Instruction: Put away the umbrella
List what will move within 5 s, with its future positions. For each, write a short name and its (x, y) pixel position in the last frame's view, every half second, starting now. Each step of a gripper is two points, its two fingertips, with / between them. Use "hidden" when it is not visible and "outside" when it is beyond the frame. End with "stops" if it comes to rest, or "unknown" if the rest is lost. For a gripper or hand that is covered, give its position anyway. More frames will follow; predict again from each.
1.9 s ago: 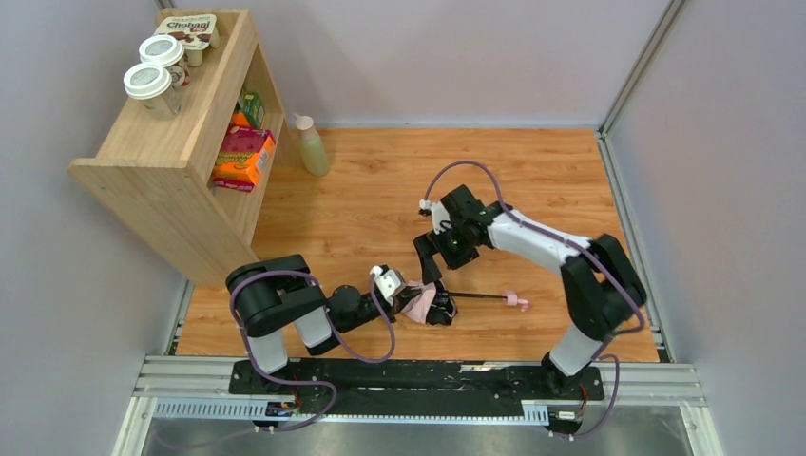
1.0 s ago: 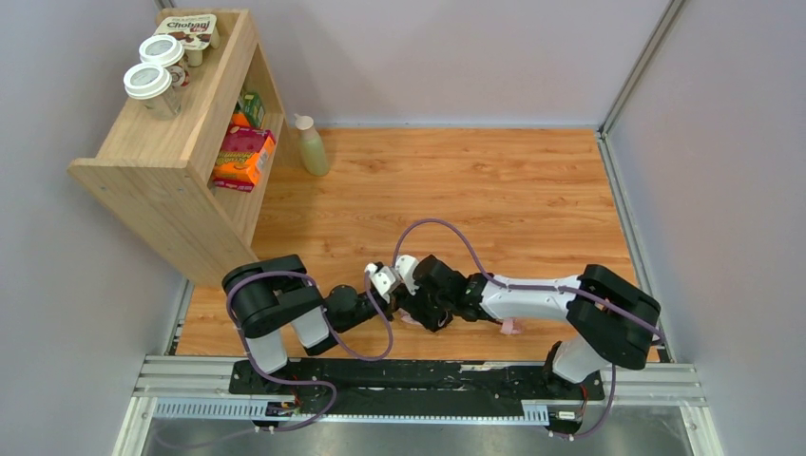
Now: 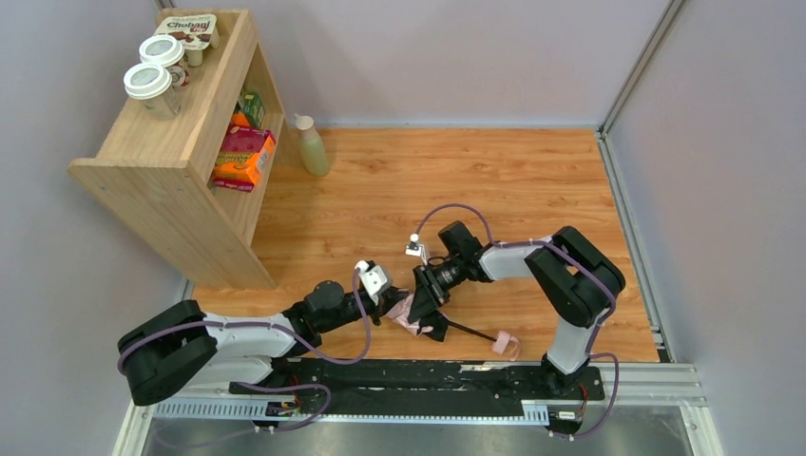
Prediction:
robot's left gripper: (409, 294)/(409, 294) (412, 305)/(412, 305) (420, 319)/(420, 319) (422, 319)/(422, 319) (419, 320)/(419, 320) (420, 320)/(420, 320) (413, 312)/(413, 312) (397, 303)/(397, 303) (397, 314)/(397, 314) (399, 310)/(399, 310) (408, 309)/(408, 309)
robot's right gripper: (408, 318)/(411, 316) (416, 304)/(420, 307) (417, 298)/(417, 299) (429, 270)/(457, 255) (450, 336)/(453, 295) (448, 349)/(441, 311) (431, 329)/(429, 323) (412, 331)/(411, 324) (413, 337)/(414, 333) (414, 328)/(416, 326) (411, 312)/(414, 309)

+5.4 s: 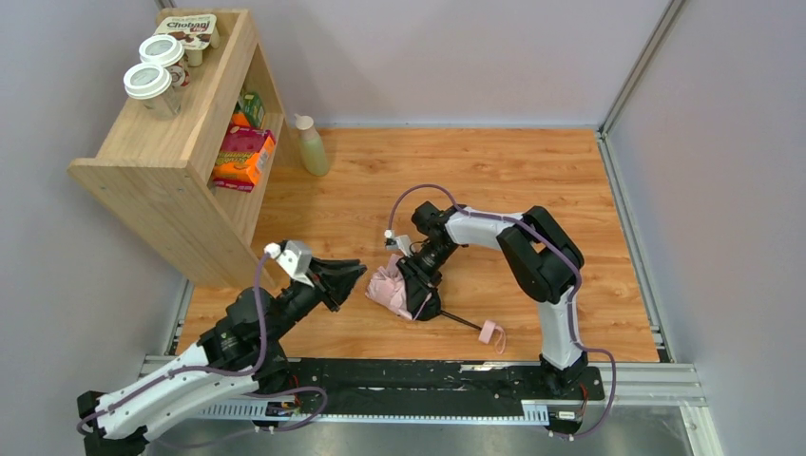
pink and black folding umbrella: (417, 300) (421, 297) (424, 276) (435, 250) (437, 248) (435, 253) (431, 258) (426, 266) (422, 294) (421, 312) (425, 301)
robot's left gripper: (363, 262)/(368, 266) (352, 289)/(366, 291) (353, 281)/(368, 283) (374, 262)/(387, 261) (383, 267)/(390, 243) (396, 281)/(400, 254) (405, 273)/(406, 268) (410, 267)/(410, 267) (414, 236)/(414, 236) (399, 251)/(399, 251) (403, 268)/(403, 268)
robot's right gripper: (411, 309)/(414, 306) (411, 308)/(415, 302) (417, 281)/(421, 275) (426, 260)/(430, 253) (447, 254)/(451, 244) (437, 263)/(441, 252) (425, 269)/(428, 257) (418, 279)/(420, 268) (420, 310)/(420, 300) (414, 327)/(413, 322) (414, 303)/(414, 301)

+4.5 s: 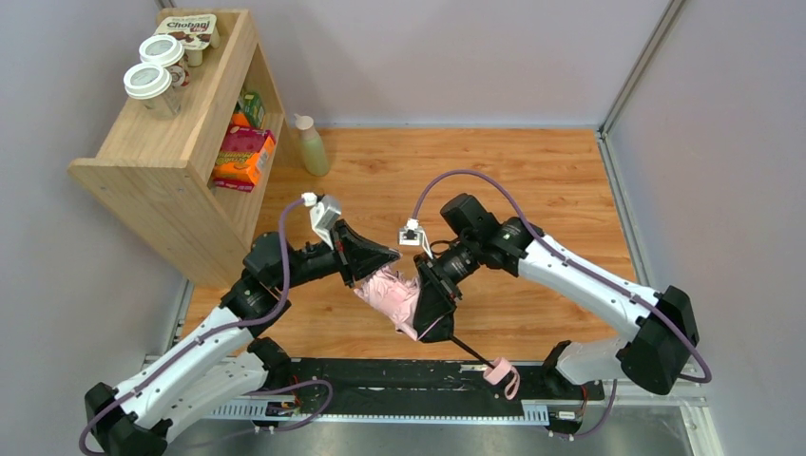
pink and black folding umbrella: (421, 312) (426, 300) (427, 299) (433, 289) (433, 278) (434, 265) (431, 262) (428, 268) (424, 273) (411, 273) (400, 274)
robot's left gripper: (399, 252)/(399, 252) (403, 268)/(403, 268) (398, 278)/(398, 278) (405, 273)/(405, 273) (409, 285)/(409, 285) (399, 243)/(399, 244) (367, 260)/(375, 255) (374, 302)/(376, 280) (370, 305)/(371, 280) (375, 311)/(377, 285) (377, 302)/(378, 294)
robot's right gripper: (414, 327)/(413, 322) (413, 302)/(414, 301) (414, 300)/(418, 299) (418, 292)/(422, 291) (420, 277)/(424, 275) (420, 274)/(424, 272) (425, 264)/(429, 260) (429, 270)/(432, 263) (418, 284)/(420, 275) (403, 285)/(405, 275) (393, 282)/(395, 272)

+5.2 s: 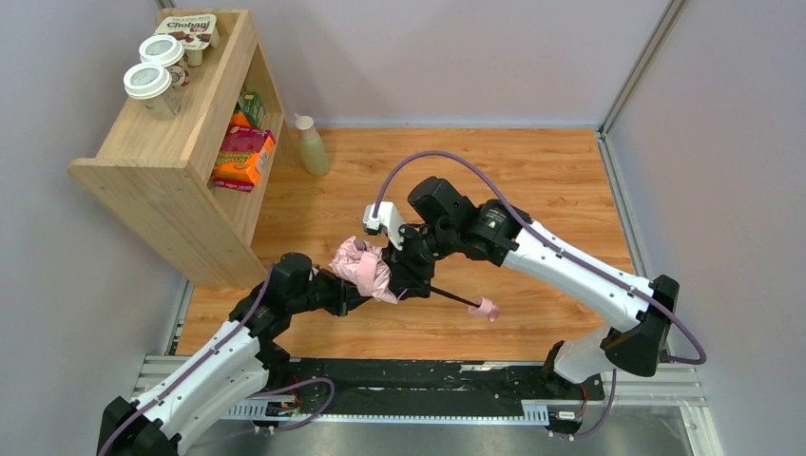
pink and black folding umbrella: (397, 275) (408, 302) (413, 305) (417, 300) (420, 300) (421, 298) (425, 293) (430, 288) (435, 283) (432, 276) (430, 270)
robot's left gripper: (378, 290)/(378, 290) (396, 246)/(396, 246) (401, 284)/(401, 284) (390, 281)/(390, 281) (393, 291)/(393, 291) (398, 298)/(398, 298) (403, 302)/(403, 302) (410, 303)/(410, 303) (428, 302)/(428, 302) (438, 343)/(438, 346) (407, 269)/(411, 283)
robot's right gripper: (391, 286)/(393, 276) (399, 313)/(399, 308) (402, 306)/(403, 306) (409, 298)/(413, 295) (411, 296)/(414, 296) (413, 294)/(418, 295) (414, 291)/(418, 292) (418, 288)/(423, 290) (430, 285)/(436, 286) (424, 272)/(429, 273) (422, 268)/(426, 268)

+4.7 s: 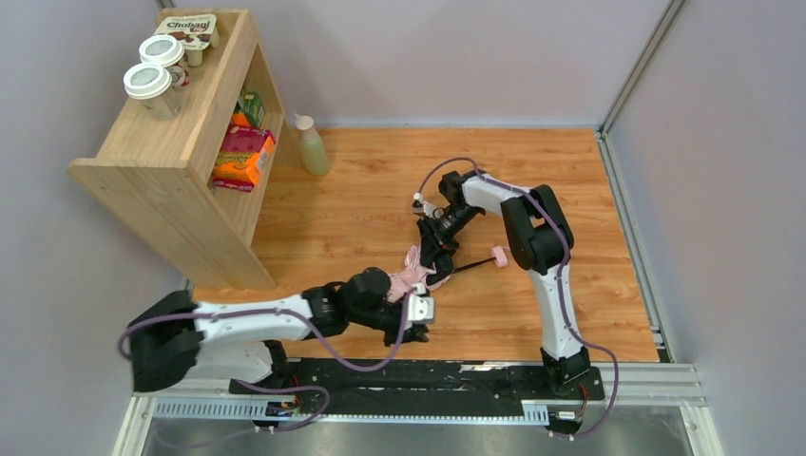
pink and black folding umbrella: (431, 272) (429, 268) (425, 260) (423, 253) (426, 251) (426, 252) (424, 248) (417, 240) (410, 244) (407, 256) (395, 267)
robot's left gripper: (428, 334)/(428, 340) (375, 252)/(388, 262) (360, 263)/(375, 258) (374, 249)/(385, 242) (376, 247)/(381, 241) (366, 252)/(370, 246) (369, 254)/(374, 248) (385, 225)/(388, 225) (367, 213)/(367, 213) (397, 251)/(397, 251) (397, 238)/(398, 238)
robot's right gripper: (423, 269)/(428, 270) (417, 262)/(421, 260) (409, 257)/(411, 256) (408, 245)/(409, 244) (414, 246)/(415, 244) (416, 247)/(417, 246) (416, 240)/(417, 239) (414, 228)/(415, 228) (429, 237)/(455, 231) (474, 239)/(511, 230) (465, 256)/(500, 246)

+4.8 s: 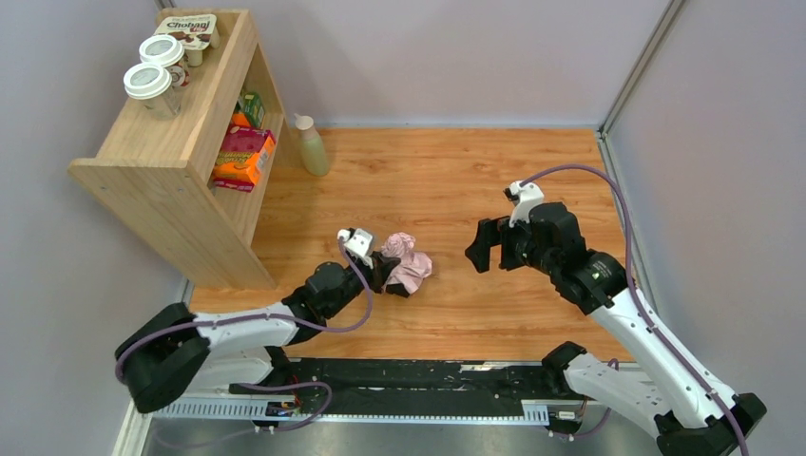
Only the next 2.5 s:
pink and black folding umbrella: (404, 265) (377, 271) (376, 253) (367, 264) stops
robot's left gripper: (396, 254)/(397, 255) (369, 247)/(371, 247) (357, 228)/(360, 229) (375, 257)/(393, 270) (414, 245)/(436, 263) (317, 174)/(338, 205)
robot's right gripper: (467, 252)/(502, 242) (463, 258)/(497, 249) (473, 258)/(509, 251) (475, 263)/(510, 255) (501, 253)/(541, 248) (614, 228)/(664, 216)

